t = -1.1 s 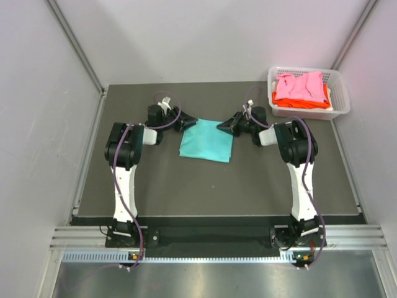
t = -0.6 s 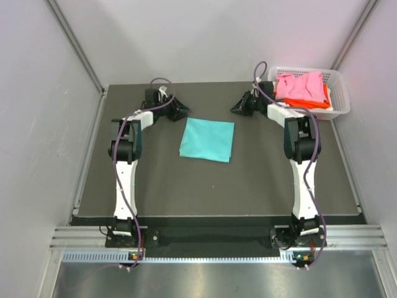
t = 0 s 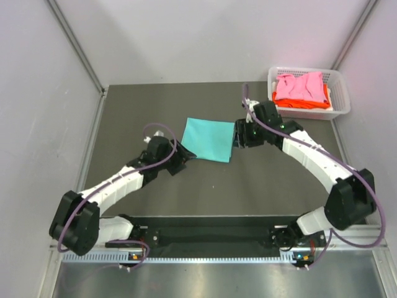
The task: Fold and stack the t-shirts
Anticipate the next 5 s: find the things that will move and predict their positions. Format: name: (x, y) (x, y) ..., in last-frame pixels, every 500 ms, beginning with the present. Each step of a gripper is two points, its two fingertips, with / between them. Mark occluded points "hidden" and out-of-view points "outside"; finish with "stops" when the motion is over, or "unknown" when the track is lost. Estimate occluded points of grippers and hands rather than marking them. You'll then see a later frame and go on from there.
folded turquoise t-shirt: (207, 140) (207, 140) (207, 140) (207, 140) (204, 138) (190, 133) (161, 122) (139, 113) (130, 105) (127, 102) (125, 101)
robot's left gripper: (185, 165)/(194, 155) (178, 140)/(188, 132) (183, 126)/(190, 124) (187, 130)/(192, 128) (191, 131)/(191, 131) (174, 127)/(174, 127) (141, 117)/(141, 117) (122, 107)/(122, 107) (115, 95)/(115, 95) (110, 94)/(110, 94) (97, 93)/(114, 92)
robot's right gripper: (234, 144)/(245, 142) (246, 164)/(257, 163) (247, 167)/(259, 165) (248, 170)/(259, 168) (247, 169)/(258, 168) (246, 171)/(257, 170) (239, 167)/(249, 166) (235, 164)/(245, 163) (235, 166)/(245, 165) stops

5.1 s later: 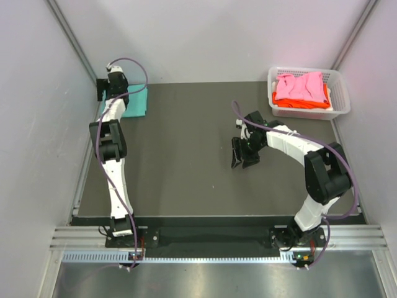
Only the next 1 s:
robot's left gripper: (100, 96)/(117, 95) (169, 116)/(188, 115) (181, 174)/(190, 164)
robot's right gripper: (233, 167)/(243, 167) (245, 165)/(254, 168) (248, 176)/(254, 181)

